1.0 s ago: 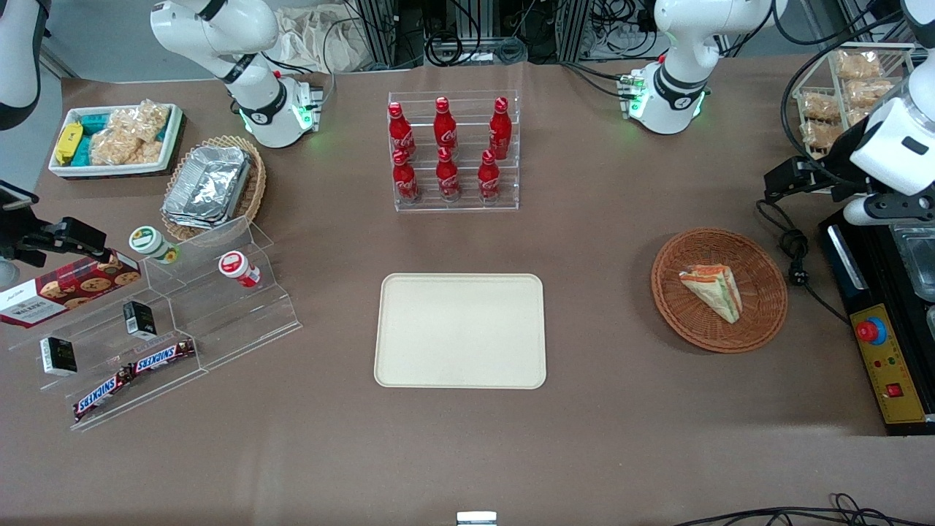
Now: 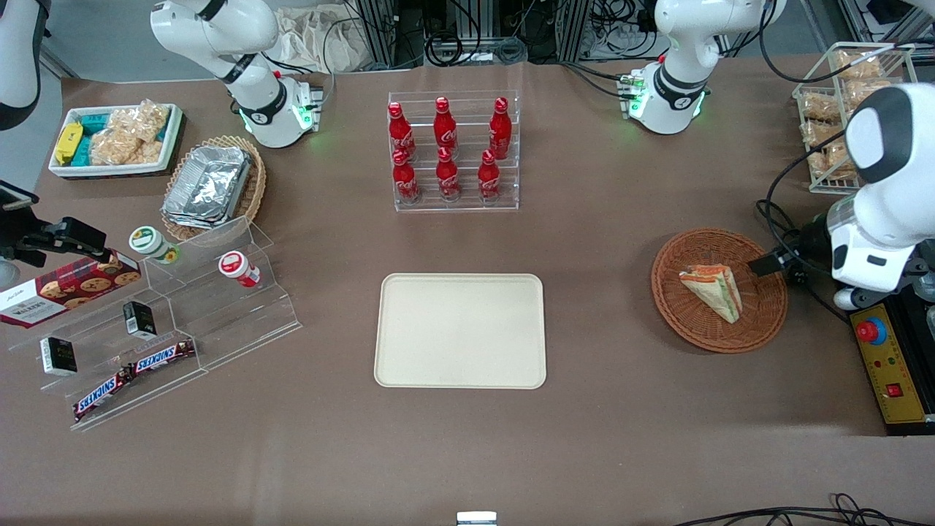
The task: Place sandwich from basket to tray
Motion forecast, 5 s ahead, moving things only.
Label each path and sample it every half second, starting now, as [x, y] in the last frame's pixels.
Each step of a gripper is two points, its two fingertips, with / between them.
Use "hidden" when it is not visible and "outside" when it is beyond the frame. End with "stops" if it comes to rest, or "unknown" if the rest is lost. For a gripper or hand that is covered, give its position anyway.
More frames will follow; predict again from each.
wrapped triangular sandwich: [713, 289] [713, 289] [713, 289] [704, 287] [682, 281] [572, 298] [539, 317] [530, 321] stops
gripper: [756, 276]/[796, 254] [728, 295]/[754, 269] [717, 306]/[738, 278] [715, 304]/[725, 293] [695, 282]/[703, 278] [556, 284]/[564, 283] [531, 309]/[539, 309] [516, 325]/[545, 325] [534, 343]/[576, 337] [598, 330]/[644, 317] [701, 241]/[756, 236]

